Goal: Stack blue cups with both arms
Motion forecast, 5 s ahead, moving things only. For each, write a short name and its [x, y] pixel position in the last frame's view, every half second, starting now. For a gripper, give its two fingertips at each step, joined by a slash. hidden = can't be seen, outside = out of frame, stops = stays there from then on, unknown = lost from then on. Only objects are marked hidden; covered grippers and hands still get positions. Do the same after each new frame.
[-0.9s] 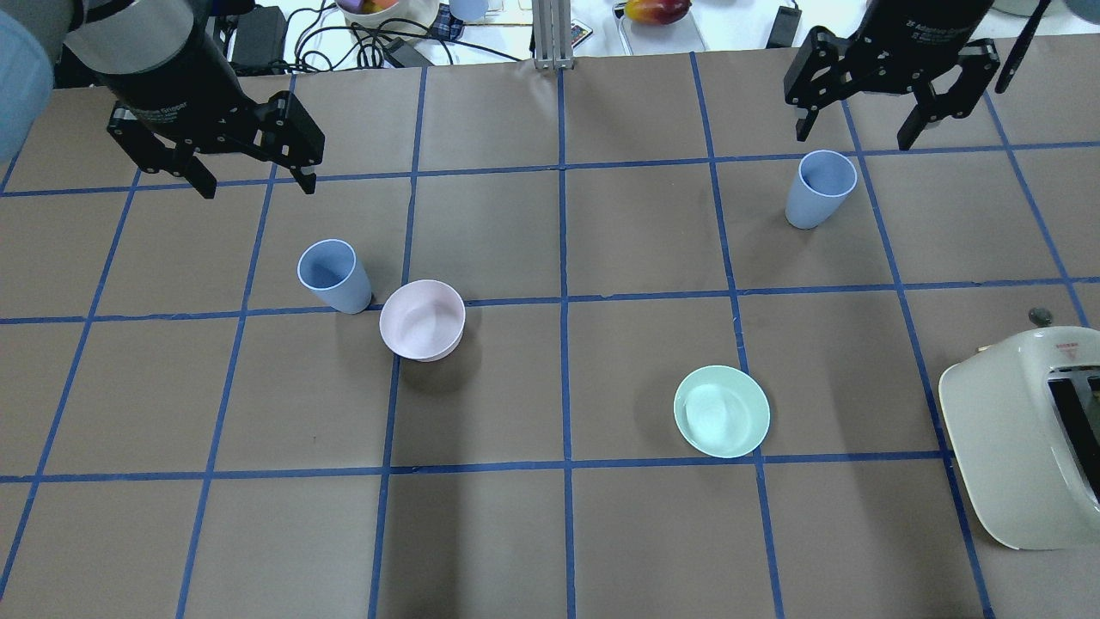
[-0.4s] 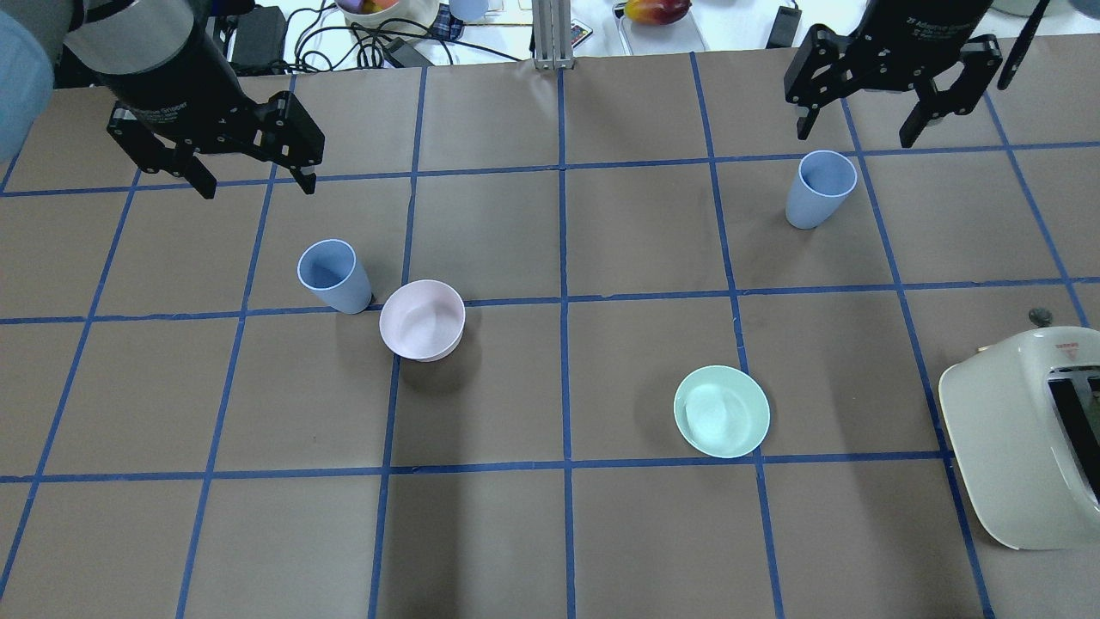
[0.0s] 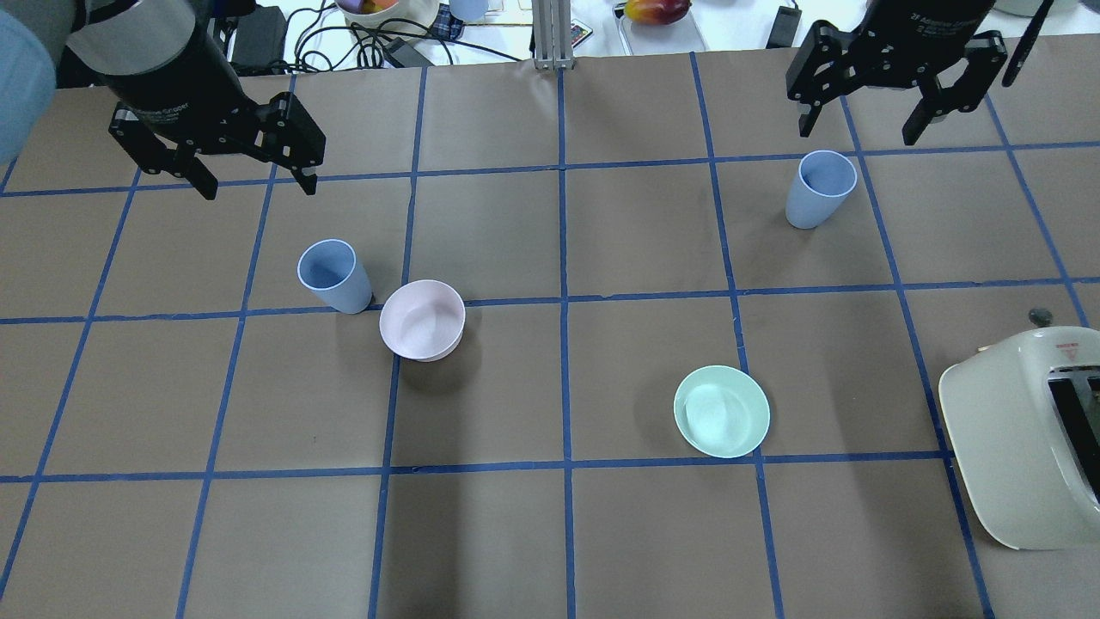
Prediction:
blue cup: [335, 277] [335, 277] [335, 277] [335, 277] [339, 264] [346, 241] [377, 224] [485, 261] [553, 339] [569, 350] [577, 356]
blue cup: [820, 189] [820, 189] [820, 189] [820, 189] [820, 189] [820, 189] [820, 189] [820, 189] [821, 188] [825, 180] [794, 183]
robot's left gripper: [219, 192]/[309, 187] [220, 188]/[311, 183] [253, 199]/[333, 201] [312, 221]/[377, 225] [337, 258]/[379, 261] [351, 257]/[358, 257] [394, 198]/[398, 198] [524, 244]/[527, 244] [581, 326]/[585, 325] [570, 329]/[600, 326] [473, 238]/[547, 223]
robot's right gripper: [806, 132]/[901, 140] [804, 138]/[898, 147] [804, 141]/[898, 149] [800, 130]/[889, 136] [820, 121]/[893, 124] [819, 141]/[884, 141] [829, 162]/[891, 161] [823, 180]/[878, 180] [839, 196]/[854, 196] [855, 181]/[858, 181] [823, 184]/[827, 185]

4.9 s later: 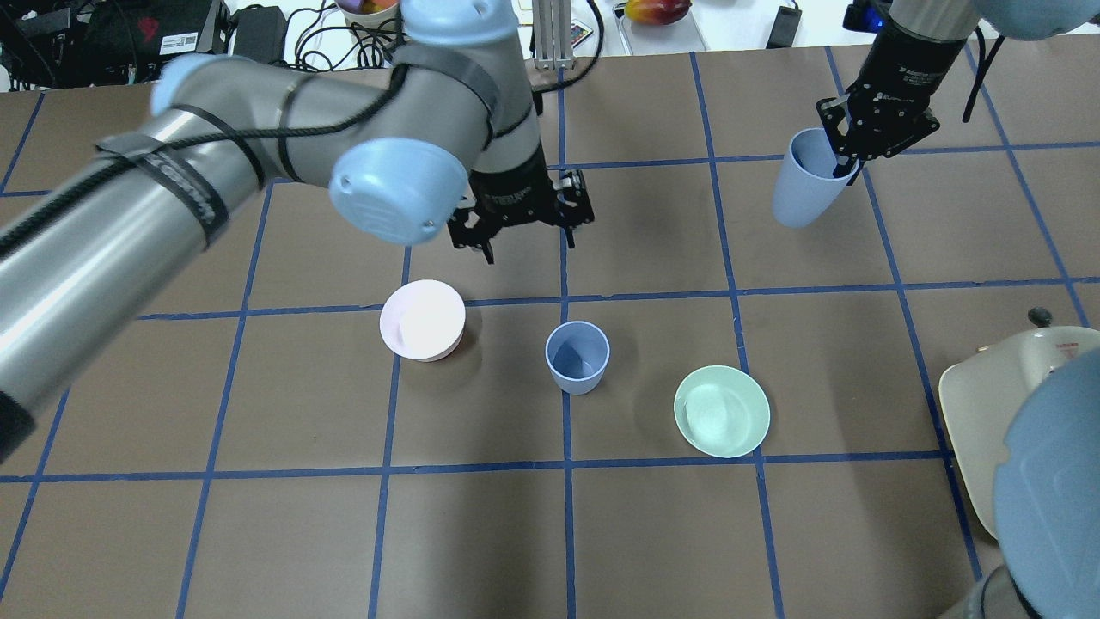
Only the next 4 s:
blue cup: [811, 177] [694, 214] [601, 278] [585, 298] [572, 317] [570, 328] [576, 336] stops
robot's left gripper: [491, 255]/[563, 240] [362, 200]/[451, 184] [283, 222]/[377, 210] [269, 179]/[357, 173] [277, 180]/[364, 172] [278, 190]/[365, 183] stops
robot's right gripper: [835, 181]/[839, 182] [724, 215]/[728, 216] [633, 281]/[637, 282] [600, 315]/[604, 315] [597, 327]/[600, 328] [594, 328]/[610, 331] [581, 290]/[650, 302] [694, 195]/[776, 203] [779, 183]/[870, 188]

